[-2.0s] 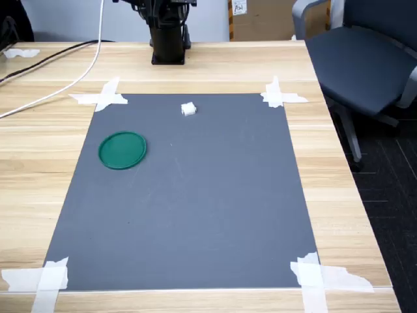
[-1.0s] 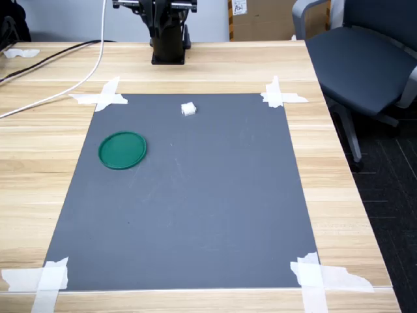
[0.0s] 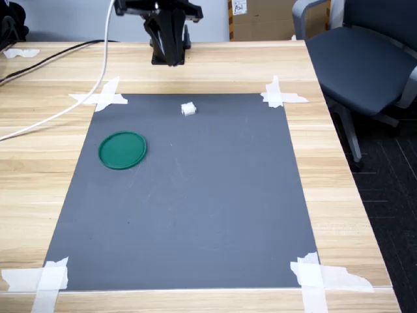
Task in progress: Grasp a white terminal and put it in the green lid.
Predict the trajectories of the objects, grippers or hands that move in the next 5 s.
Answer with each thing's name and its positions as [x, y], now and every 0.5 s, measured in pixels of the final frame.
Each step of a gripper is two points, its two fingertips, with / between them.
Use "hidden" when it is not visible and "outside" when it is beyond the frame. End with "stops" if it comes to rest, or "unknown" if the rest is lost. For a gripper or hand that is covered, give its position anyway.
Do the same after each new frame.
gripper: [177, 65]/[177, 65] [175, 79]/[175, 79] [171, 57]/[171, 57] [172, 52]/[172, 52] [174, 59]/[174, 59] [186, 59]/[181, 62] [198, 62]/[174, 76] [198, 64]/[178, 83] [188, 70]/[175, 92] [183, 77]/[176, 97] [187, 83]/[180, 103]

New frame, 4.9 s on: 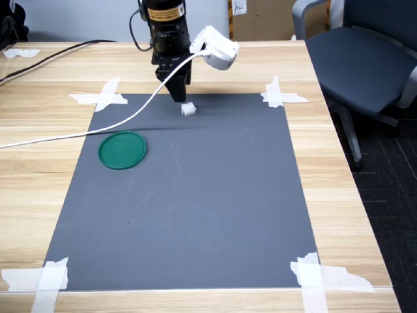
white terminal: [188, 109] [188, 109] [188, 109] [188, 109] [189, 109] [189, 99] [183, 86] [162, 85] [130, 98] [113, 110] [119, 122]
gripper: [186, 82]/[180, 102] [188, 89]/[181, 110] [186, 95]/[183, 115] [191, 97]/[191, 117] [190, 104]/[190, 116] [191, 104]/[188, 114] [192, 79]/[184, 88] [166, 80]/[153, 88] [139, 95]/[123, 102] [125, 109]/[107, 118] [128, 120]/[112, 131]

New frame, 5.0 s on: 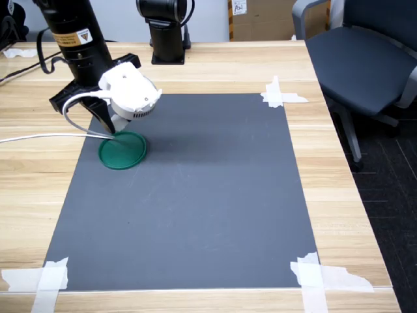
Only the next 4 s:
white terminal: [119, 122] [126, 129] [133, 136] stops
gripper: [128, 120]/[112, 131] [124, 120]/[109, 132] [127, 121]/[107, 137] [134, 98]/[115, 114] [136, 79]/[126, 85] [157, 58]/[157, 58] [141, 32]/[141, 32] [152, 34]/[152, 34] [151, 29]/[151, 29]

